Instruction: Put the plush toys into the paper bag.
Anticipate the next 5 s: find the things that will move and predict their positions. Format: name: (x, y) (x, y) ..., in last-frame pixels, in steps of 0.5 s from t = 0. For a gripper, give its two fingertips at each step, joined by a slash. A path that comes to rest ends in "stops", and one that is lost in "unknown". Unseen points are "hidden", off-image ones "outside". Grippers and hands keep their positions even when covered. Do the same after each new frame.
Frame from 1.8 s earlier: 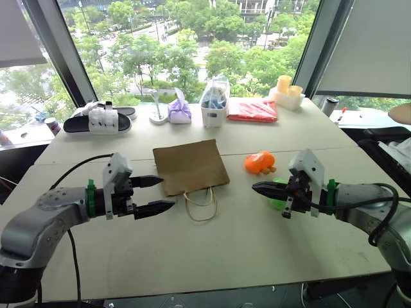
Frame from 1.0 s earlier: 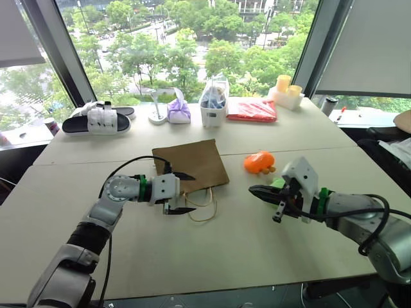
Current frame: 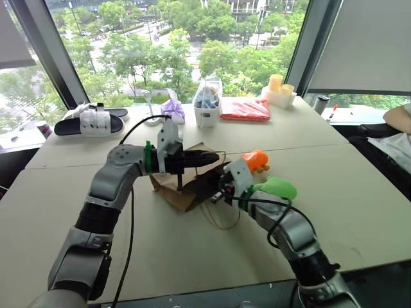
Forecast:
brown paper bag: (189, 177) (186, 175) (185, 178) (188, 180) (188, 182) (188, 182) (187, 179) (193, 172) (197, 167) (194, 171) (189, 178)
green plush toy: (278, 193) (278, 193) (278, 193) (278, 193) (280, 193) (278, 189) (231, 184) (197, 178) (184, 172) (184, 173) (187, 180)
left gripper: (218, 155)/(220, 158) (200, 110)/(201, 112) (201, 114)/(202, 116) (211, 129)/(213, 131) (213, 131)/(214, 133) (213, 131)/(213, 133) (209, 124)/(210, 127) (212, 121)/(214, 123) (219, 121)/(220, 123) (217, 121)/(219, 124) (211, 120)/(212, 123)
right gripper: (197, 182)/(196, 184) (187, 185)/(186, 187) (199, 179)/(198, 182) (264, 158)/(244, 173) (278, 186)/(261, 200) (275, 184)/(269, 192) (233, 180)/(229, 190) (198, 174)/(195, 183) (182, 167)/(180, 176) (199, 161)/(194, 170) (232, 153)/(222, 162)

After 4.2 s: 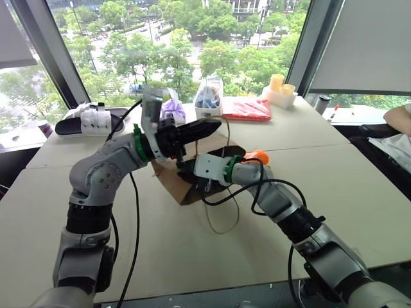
brown paper bag: (196, 167) (192, 174) (187, 180) (184, 185) (185, 188) (181, 193) (179, 192) (184, 189) (186, 188) (182, 189) (181, 190)
green plush toy: (183, 169) (185, 176) (188, 182) (185, 188) (186, 191) (182, 194) (183, 193) (187, 193) (191, 193) (186, 195) (184, 195)
orange plush toy: (254, 162) (253, 162) (251, 163) (246, 165) (258, 157) (253, 146) (209, 185) (193, 179) (196, 175) (192, 177) (190, 177)
left gripper: (221, 121)/(222, 124) (215, 121)/(216, 124) (209, 120)/(210, 123) (205, 121)/(207, 124) (205, 124)/(206, 127) (203, 132)/(203, 134) (204, 128)/(204, 131) (210, 126)/(212, 128) (203, 124)/(204, 126) (198, 123)/(199, 125) (198, 122)/(199, 124)
right gripper: (179, 165)/(177, 174) (212, 158)/(205, 167) (246, 150)/(233, 159) (243, 158)/(235, 166) (255, 152)/(248, 158) (257, 140)/(247, 148) (210, 180)/(205, 190) (193, 174)/(188, 184) (211, 170)/(202, 189) (242, 189)/(231, 208) (236, 204)/(232, 211)

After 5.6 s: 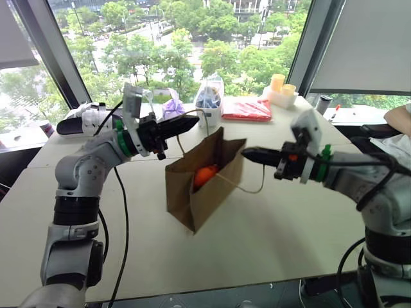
brown paper bag: (204, 179) (211, 193) (213, 198) (214, 198) (214, 199) (217, 200) (222, 200) (220, 197) (222, 193) (228, 188) (234, 183)
orange plush toy: (206, 176) (218, 193) (218, 193) (219, 193) (218, 193) (218, 191) hidden (220, 189) hidden hidden hidden
left gripper: (199, 117)/(200, 119) (192, 133)/(197, 138) (177, 146)/(184, 152) (163, 155)/(170, 164) (185, 192)/(195, 215) (196, 196)/(207, 224) (204, 200)/(212, 228) (202, 200)/(217, 216) (211, 201)/(216, 204) (211, 191)/(215, 194) (211, 180)/(213, 184)
right gripper: (242, 150)/(241, 153) (244, 157)/(242, 161) (261, 146)/(254, 156) (279, 131)/(267, 145) (259, 179)/(252, 186) (216, 206)/(214, 209) (208, 216)/(206, 219) (217, 211)/(215, 214) (229, 214)/(227, 217) (246, 211)/(244, 214) (263, 208)/(261, 211)

